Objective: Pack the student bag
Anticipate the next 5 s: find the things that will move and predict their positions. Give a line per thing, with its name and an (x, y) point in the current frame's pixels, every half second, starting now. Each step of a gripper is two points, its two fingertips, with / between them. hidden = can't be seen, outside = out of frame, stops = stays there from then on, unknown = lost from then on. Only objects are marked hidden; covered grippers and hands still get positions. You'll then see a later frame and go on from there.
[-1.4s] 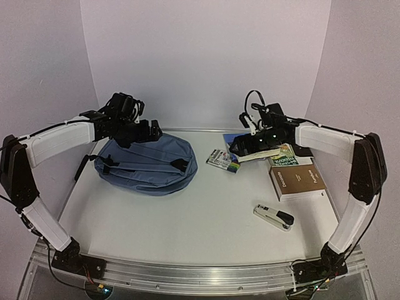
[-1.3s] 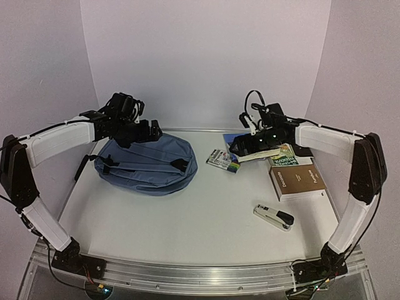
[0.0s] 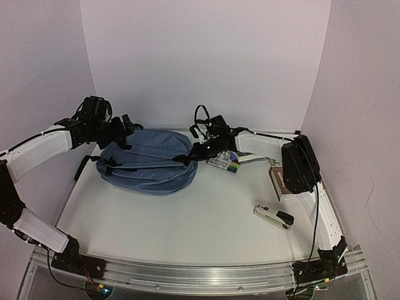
blue backpack: (148, 162) (150, 165) (152, 168) (154, 171) (156, 173) stops
robot's left gripper: (113, 138)/(134, 127) (93, 141)/(113, 126) (76, 149)/(94, 129) (74, 150)/(92, 131) (97, 149)/(118, 136) (111, 154)/(133, 152) (108, 177)/(128, 176) (107, 179)/(127, 177) (107, 184)/(127, 181) stops
robot's right gripper: (191, 157)/(191, 157) (199, 107)/(200, 107) (181, 138)/(181, 137) (185, 193)/(182, 185) (201, 214)/(195, 186) (190, 191)/(200, 171) (187, 198)/(198, 183) (181, 180)/(193, 170) (147, 177)/(157, 169) (146, 190)/(154, 186) (145, 192)/(150, 189)

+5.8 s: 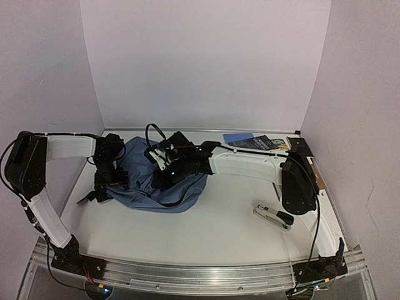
blue backpack: (156, 176) (156, 176) (155, 177) (154, 179) (156, 180) (156, 180) (154, 180) (156, 178) (156, 178) (147, 176) (140, 173)
robot's left gripper: (106, 191)/(125, 189) (106, 191)/(125, 189) (106, 191)/(125, 189) (106, 191)/(125, 188) (105, 191)/(125, 188) (112, 181)/(132, 178) (126, 198)/(145, 199) (131, 188)/(147, 190) (142, 187)/(147, 188) (137, 158)/(138, 158) (133, 156)/(134, 156)
robot's right gripper: (153, 186)/(153, 186) (144, 185)/(152, 180) (147, 199)/(157, 193) (150, 206)/(151, 205) (149, 182)/(149, 182) (163, 205)/(172, 197) (167, 207)/(176, 201) (168, 208)/(177, 201) (167, 210)/(177, 202) (164, 203)/(175, 192) (151, 186)/(162, 177)

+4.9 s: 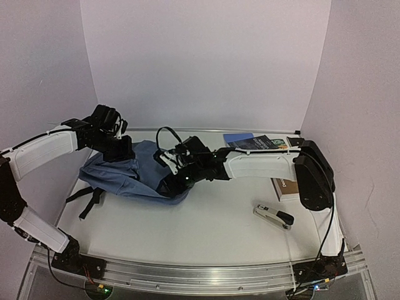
robot's left gripper: (133, 156)/(134, 156) (135, 157)/(135, 157) (136, 158)/(137, 158) (135, 159)/(136, 159) (136, 159)/(137, 159) (136, 160)/(137, 160) (136, 160)/(137, 160) (136, 161)/(137, 160) (136, 161)/(137, 160) (130, 161)/(131, 161) (125, 169)/(137, 168)
robot's right gripper: (157, 192)/(168, 182) (140, 170)/(150, 165) (141, 183)/(149, 179) (141, 181)/(150, 177) (139, 175)/(148, 171) (143, 177)/(147, 176) (149, 183)/(150, 183) (146, 183)/(152, 180) (149, 181)/(149, 180) (162, 174)/(162, 174) (176, 175)/(177, 175)

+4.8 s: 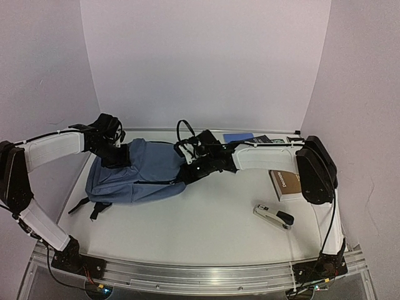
blue backpack: (137, 173) (137, 174) (138, 175) (139, 175) (139, 177) (138, 182) (138, 184) (140, 184) (137, 187) (131, 191) (133, 192)
robot's left gripper: (126, 165)/(129, 164) (140, 175)/(154, 179) (148, 184)/(157, 191) (146, 193)/(146, 193) (131, 180)/(141, 191) (151, 183)/(166, 202) (158, 199)/(158, 200) (148, 193)/(150, 196) (145, 185)/(159, 206) (160, 200)/(171, 214) (163, 208)/(164, 209)
robot's right gripper: (179, 178)/(179, 178) (170, 173)/(170, 173) (172, 172)/(172, 172) (191, 169)/(191, 169) (196, 171)/(196, 171) (177, 185)/(177, 185) (185, 175)/(185, 175) (204, 167)/(204, 167) (179, 191)/(179, 191) (177, 184)/(177, 184) (185, 175)/(185, 175)

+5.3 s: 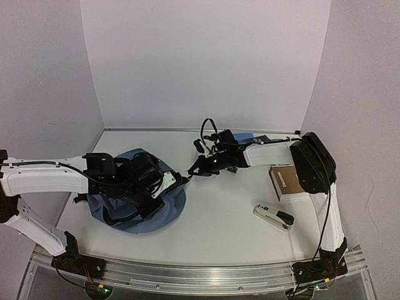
blue backpack: (136, 192) (140, 186) (134, 189) (134, 191) (134, 193) (134, 194) (136, 194) (136, 193) (138, 190) (140, 185) (140, 183)
robot's left gripper: (160, 205)/(160, 206) (155, 202)/(157, 207) (155, 196)/(168, 217) (163, 203)/(169, 214) (164, 207)/(164, 207) (158, 205)/(159, 206) (158, 211)/(159, 211) (162, 207)/(162, 208) (171, 193)/(173, 196) (174, 168)/(189, 180) (145, 186)/(158, 195)
robot's right gripper: (192, 171)/(192, 171) (196, 167)/(196, 167) (182, 188)/(182, 188) (180, 187)/(180, 187) (178, 173)/(178, 173) (176, 170)/(176, 170) (185, 175)/(185, 175) (179, 167)/(179, 167) (183, 150)/(198, 152) (210, 130)/(226, 133) (184, 178)/(200, 178)

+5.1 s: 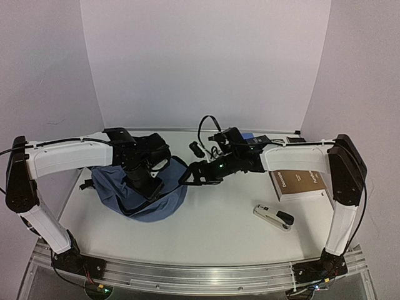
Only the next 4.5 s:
blue backpack: (140, 183) (140, 183) (144, 180) (148, 177) (152, 176) (153, 178) stops
robot's left gripper: (144, 190)/(157, 198) (150, 197)/(153, 199) (153, 180)/(153, 180) (122, 147)/(123, 147) (118, 166)/(118, 166) (118, 176)/(127, 173) (129, 147)/(147, 145) (142, 149)/(158, 150) (124, 150)/(142, 149) (153, 124)/(168, 126)
robot's right gripper: (180, 182)/(195, 182) (177, 197)/(190, 198) (183, 194)/(186, 194) (200, 194)/(200, 194) (207, 191)/(208, 191) (204, 185)/(209, 183) (198, 174)/(213, 169) (196, 172)/(213, 168) (200, 183)/(215, 179) (200, 184)/(215, 180)

